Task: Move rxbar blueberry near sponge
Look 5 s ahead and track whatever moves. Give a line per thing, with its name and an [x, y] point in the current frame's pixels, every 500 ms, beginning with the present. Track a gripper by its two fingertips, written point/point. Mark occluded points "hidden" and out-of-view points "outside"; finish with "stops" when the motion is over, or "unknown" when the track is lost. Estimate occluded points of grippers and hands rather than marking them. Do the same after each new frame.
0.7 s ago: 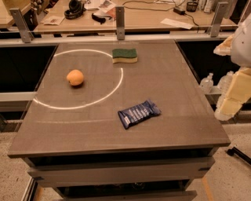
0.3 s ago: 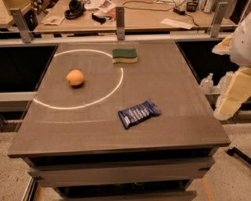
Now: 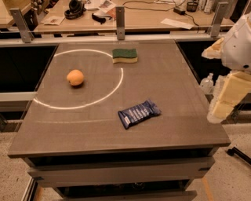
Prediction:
robot gripper: [202, 55]/[212, 121] [181, 64]/[197, 124] [169, 67]/[187, 125] [160, 68]/[180, 125] [151, 72]/[172, 127] [141, 78]/[163, 129] [132, 82]/[155, 130] [125, 87]/[150, 132] [123, 96]/[145, 132] [123, 104]/[139, 129] [126, 106]/[138, 125]

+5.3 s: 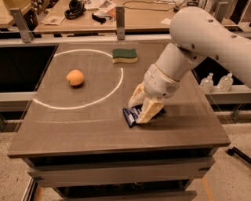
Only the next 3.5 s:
blue rxbar snack bar: [144, 112] [151, 99] [158, 86] [157, 84] [154, 76] [150, 66] [147, 59] [147, 56]
robot gripper: [129, 106]/[139, 122] [137, 91]/[145, 109] [145, 77]/[152, 95] [144, 75]/[150, 94] [141, 69]/[147, 85] [137, 59]/[143, 74] [136, 52]/[141, 67] [136, 49]/[141, 64]

